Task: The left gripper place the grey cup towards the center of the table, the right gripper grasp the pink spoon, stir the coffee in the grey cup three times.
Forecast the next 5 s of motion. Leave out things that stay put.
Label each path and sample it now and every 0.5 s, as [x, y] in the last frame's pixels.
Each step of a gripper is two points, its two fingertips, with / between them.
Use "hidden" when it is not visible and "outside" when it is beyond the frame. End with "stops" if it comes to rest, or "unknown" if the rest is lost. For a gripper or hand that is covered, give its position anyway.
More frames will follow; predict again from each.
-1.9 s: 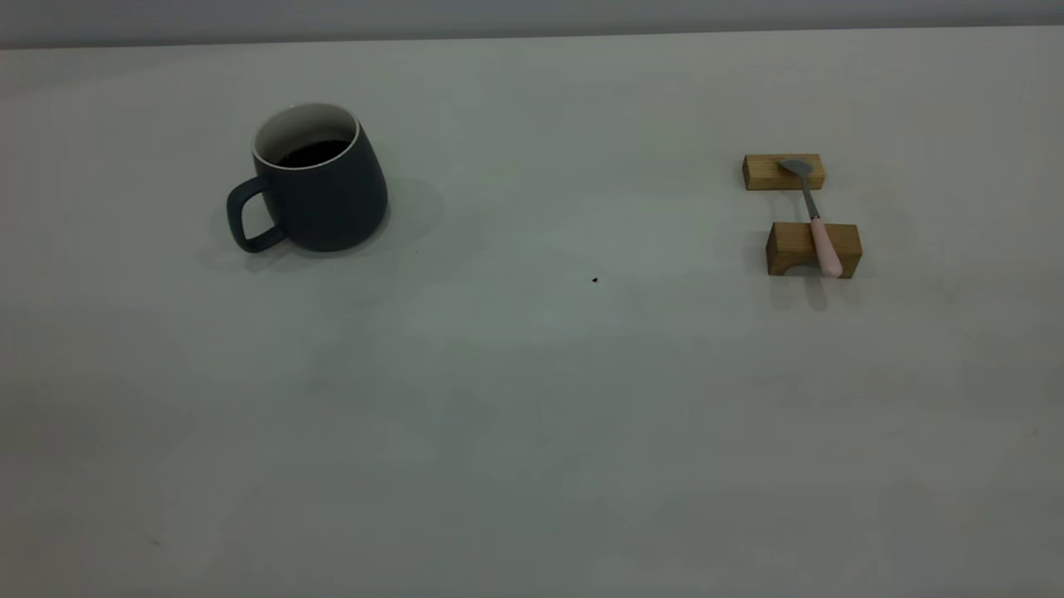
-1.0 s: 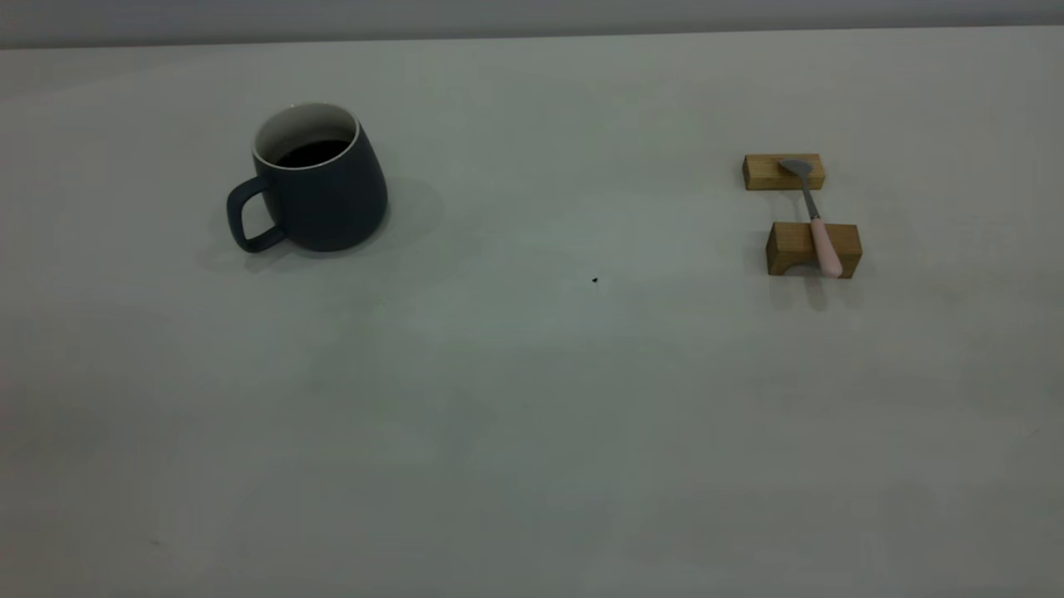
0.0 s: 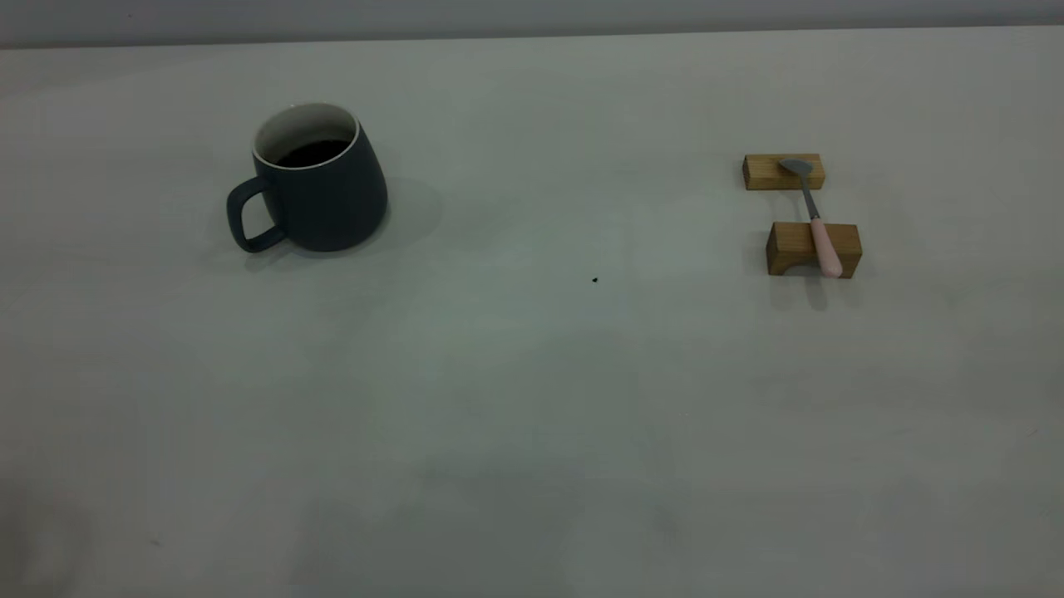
dark grey cup with coffee: [314, 179] [315, 179] [325, 178] [335, 177] [346, 176] [451, 187] [535, 191] stops
robot's left gripper: outside outside [91, 52]/[119, 98] [209, 127]/[206, 177] [296, 141]/[289, 190] [415, 141]/[412, 192] [461, 133]/[462, 186] outside outside outside outside

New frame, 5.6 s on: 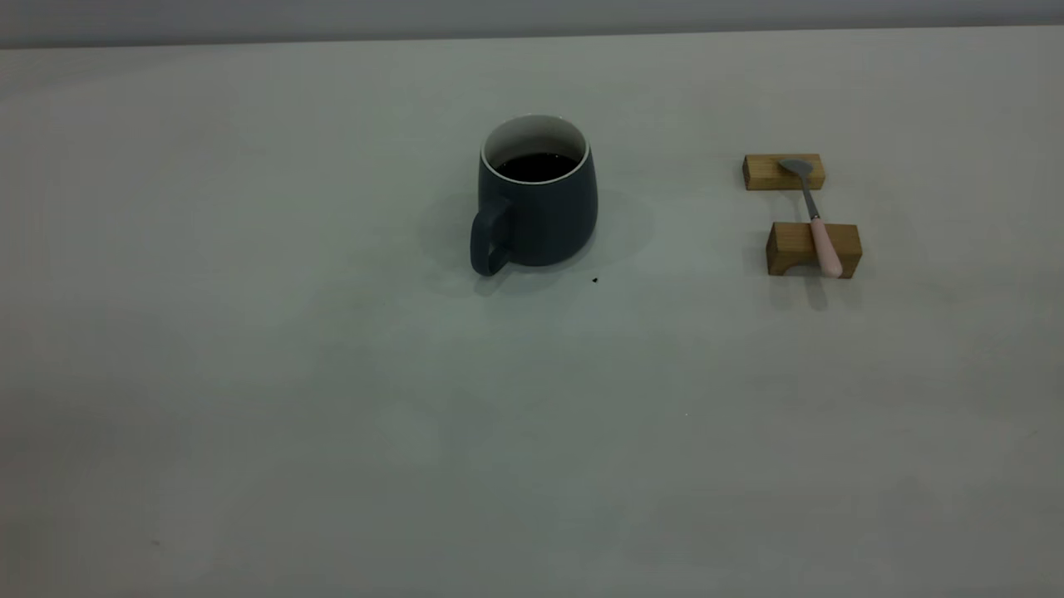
pink-handled spoon: [815, 218] [815, 218] [815, 218] [815, 218] [815, 218] [815, 218] [815, 218] [815, 218] [830, 174] [605, 111] [556, 106]
robot's right gripper: outside outside outside [854, 98]/[923, 111] [794, 205]/[865, 207] [792, 256]/[858, 253] [786, 274]/[850, 270] [792, 279]/[837, 276] [830, 248]/[848, 246] [597, 97]/[612, 111] outside

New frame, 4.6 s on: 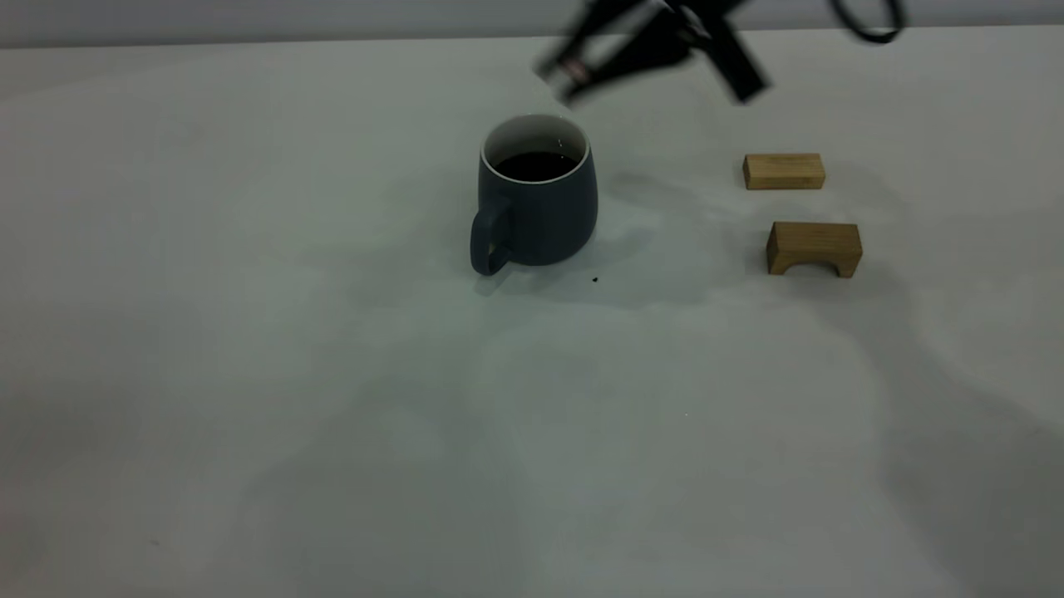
pink-handled spoon: [572, 103] [554, 107] [536, 111] [532, 131] [528, 121] [544, 117] [536, 119] [535, 125] [544, 136] [500, 124] [514, 136]
robot's right gripper: [561, 73]/[576, 90] outside outside [500, 51]/[497, 62] [477, 16]/[475, 28] [520, 63]/[521, 75] [473, 38]/[472, 49] [503, 40]/[501, 53] [514, 79]/[516, 93] [470, 38]/[466, 50] [495, 40]/[491, 51]

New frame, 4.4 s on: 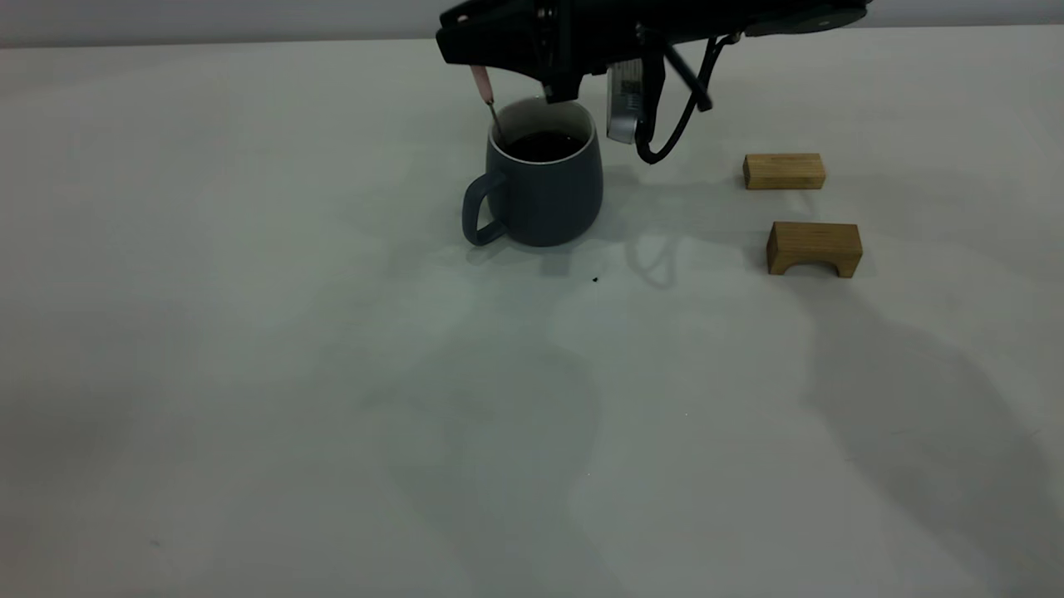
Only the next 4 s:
pink-handled spoon: [497, 121] [511, 134] [525, 146] [531, 158] [535, 169] stops
robot's right gripper: [460, 31]/[457, 42] [496, 35]/[491, 46] [489, 88]/[490, 101] [523, 113]/[561, 170] outside outside outside outside outside

